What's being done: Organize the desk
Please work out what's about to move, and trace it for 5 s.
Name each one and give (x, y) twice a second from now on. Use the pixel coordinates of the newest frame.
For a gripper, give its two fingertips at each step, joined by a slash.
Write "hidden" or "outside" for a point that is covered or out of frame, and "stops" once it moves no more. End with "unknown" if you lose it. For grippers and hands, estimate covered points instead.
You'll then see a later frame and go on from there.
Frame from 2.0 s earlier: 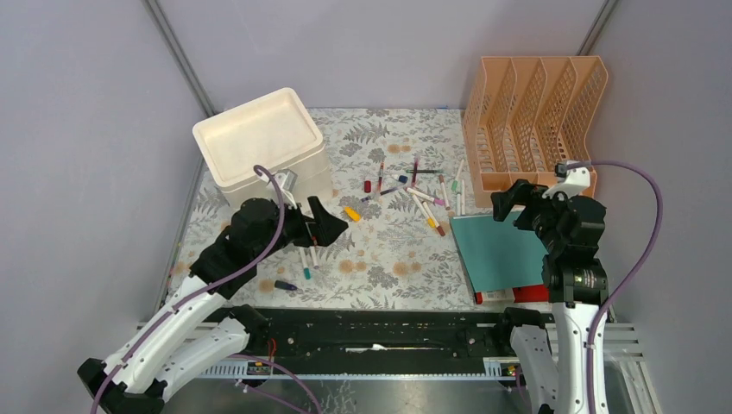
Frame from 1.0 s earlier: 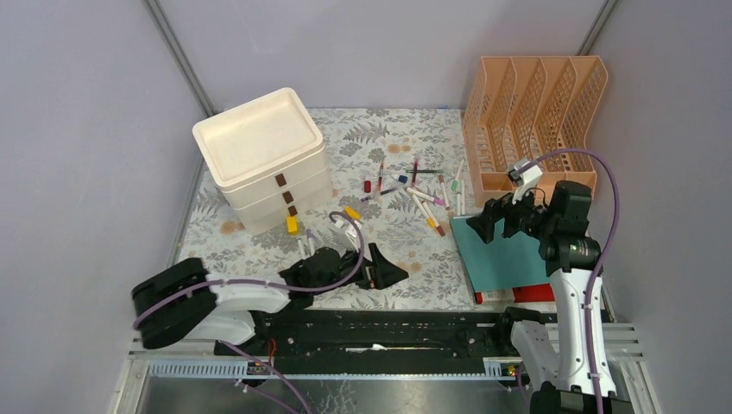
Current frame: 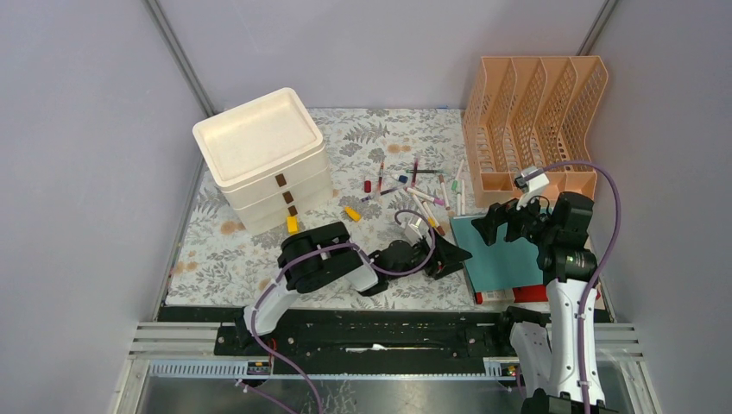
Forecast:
teal folder: (516, 249) (516, 249) (516, 249) (506, 247) (488, 240) (471, 235) (464, 230) (463, 226) (467, 223) (471, 219) (475, 212)
robot's left gripper: (463, 264)/(471, 254) (464, 265)/(471, 257) (465, 254)/(467, 252) (456, 249)/(456, 249) (441, 237)/(441, 237) (420, 226)/(420, 226) (415, 222)/(415, 222) (421, 211)/(421, 211) (430, 201)/(430, 201) (429, 200)/(429, 200) (422, 196)/(426, 187)
robot's right gripper: (473, 220)/(501, 206) (474, 219)/(502, 205) (474, 219)/(502, 205) (473, 219)/(502, 205) (467, 228)/(490, 211) (469, 240)/(487, 213) (473, 255)/(488, 222) (470, 262)/(482, 226) (453, 270)/(460, 234) (452, 246)/(461, 224) (465, 223)/(466, 222)

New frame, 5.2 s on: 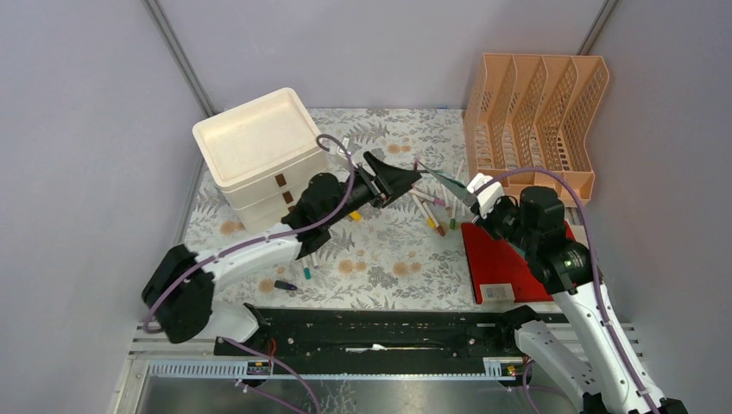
teal folder: (477, 208) (480, 142) (537, 98) (560, 76) (551, 82) (544, 89) (538, 100) (533, 111) stops
robot's left gripper: (411, 185)/(420, 174) (359, 183)/(378, 191) (343, 202)/(363, 214) (342, 208)/(362, 220) (348, 208)/(368, 219) (351, 211)/(370, 222) (353, 216)/(371, 226) (365, 229)/(381, 240) (389, 253)/(402, 265) (406, 270)/(418, 281) (420, 284)/(434, 295)
robot's right gripper: (476, 207)/(477, 206) (491, 136)/(493, 135) (553, 94)/(555, 94) (574, 78)/(575, 78) (560, 90)/(562, 90) (555, 97)/(556, 97) (548, 112)/(549, 112) (529, 130)/(561, 129) (521, 168)/(554, 163) (488, 207)/(513, 195) (486, 219)/(514, 204)

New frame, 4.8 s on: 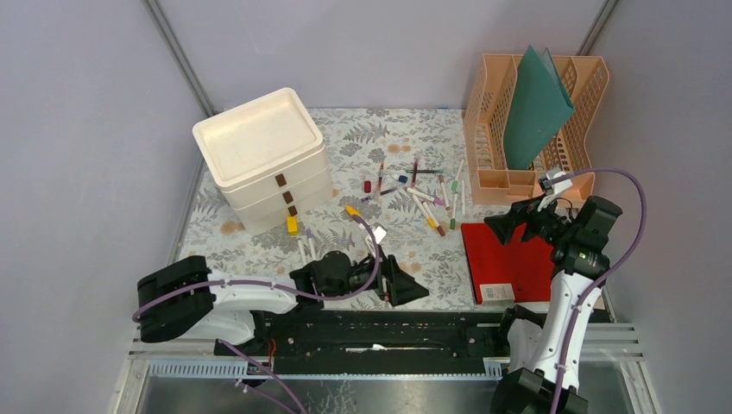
robot's left gripper: (416, 280)/(429, 290) (425, 289)/(439, 299) (427, 291)/(443, 299) (439, 292)/(457, 295) (450, 287)/(471, 285) (463, 279)/(480, 271) (468, 277)/(483, 268) (474, 276)/(486, 269) (469, 277)/(471, 277) (454, 279)/(462, 275) (472, 275)/(479, 271)

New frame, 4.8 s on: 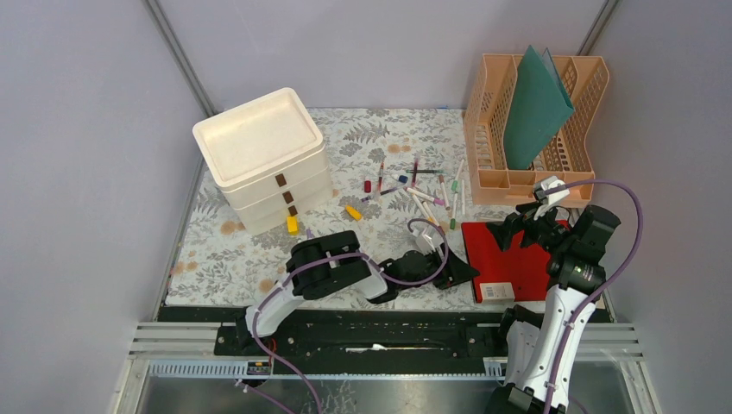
red folder: (525, 262) (522, 260) (510, 257) (490, 255) (485, 255) (488, 254) (488, 253) (478, 254) (465, 245) (460, 239) (450, 238)
robot's left gripper: (470, 276)/(479, 271) (475, 272)/(475, 272) (458, 270)/(458, 270) (441, 275)/(442, 275) (429, 281)/(438, 274) (441, 272)/(447, 266) (442, 271)/(442, 271) (431, 273)/(431, 273) (419, 265)/(419, 265) (411, 260)/(411, 260) (402, 263)/(402, 263)
robot's right gripper: (487, 222)/(515, 206) (486, 222)/(515, 207) (486, 222)/(515, 207) (486, 223)/(515, 207) (486, 223)/(515, 207) (486, 223)/(515, 207) (486, 223)/(514, 207) (485, 223)/(513, 207) (481, 226)/(506, 208) (469, 238)/(485, 210) (483, 234)/(499, 202)

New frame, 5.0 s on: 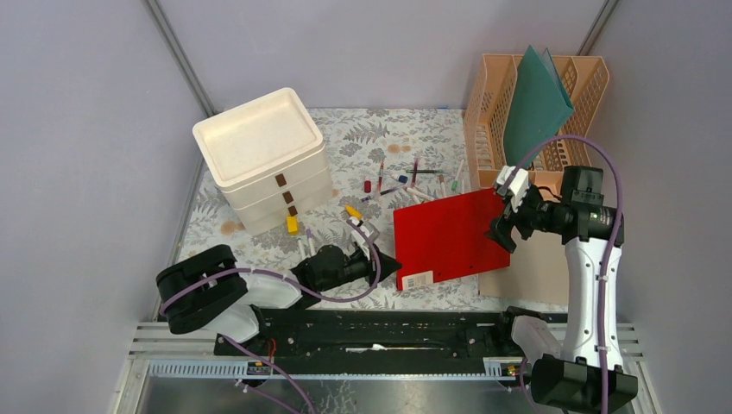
red folder: (450, 238) (439, 234) stops
robot's left gripper: (401, 263)/(401, 263) (393, 269)/(393, 269) (392, 269)/(392, 269) (393, 271)/(393, 271) (393, 271)/(393, 271) (388, 266)/(392, 273) (360, 244)/(378, 268) (350, 223)/(366, 253) (419, 216)/(426, 257) (437, 207)/(437, 249) (442, 193)/(443, 229)
robot's right gripper: (484, 233)/(501, 202) (492, 229)/(515, 207) (485, 226)/(498, 202) (484, 224)/(490, 203) (488, 214)/(489, 207) (490, 217)/(490, 217) (488, 232)/(488, 232) (492, 237)/(492, 237) stops

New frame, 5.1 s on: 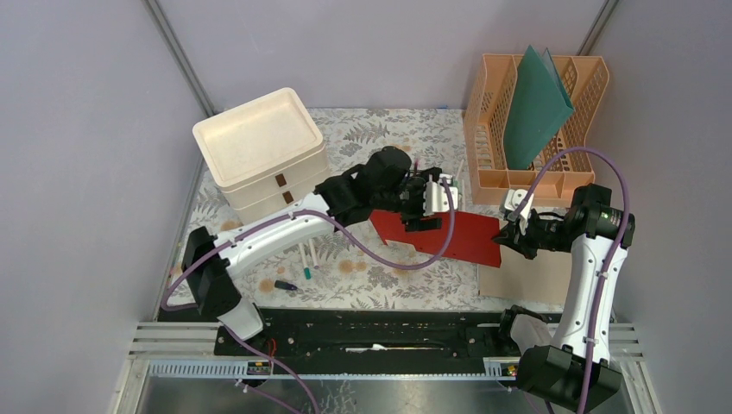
red folder: (436, 231) (437, 230) (402, 232) (396, 227) (406, 226) (418, 228) (420, 227) (441, 190) (468, 156) (495, 122) (523, 89)
robot's left gripper: (441, 195)/(441, 224) (438, 224)/(438, 224) (394, 227)/(394, 227) (371, 221)/(371, 221) (382, 220)/(382, 220) (386, 220)/(386, 220) (385, 216)/(385, 218) (346, 179)/(362, 194) (324, 193)/(348, 211) (315, 194)/(341, 213) (314, 195)/(342, 214)
robot's right gripper: (492, 237)/(492, 237) (493, 237)/(494, 234) (484, 234)/(501, 200) (470, 232)/(483, 207) (468, 230)/(475, 207) (465, 227)/(468, 204) (465, 222)/(466, 216) (478, 194)/(482, 189) (523, 124)/(532, 121) (547, 98)/(557, 96) (538, 95)/(547, 94)

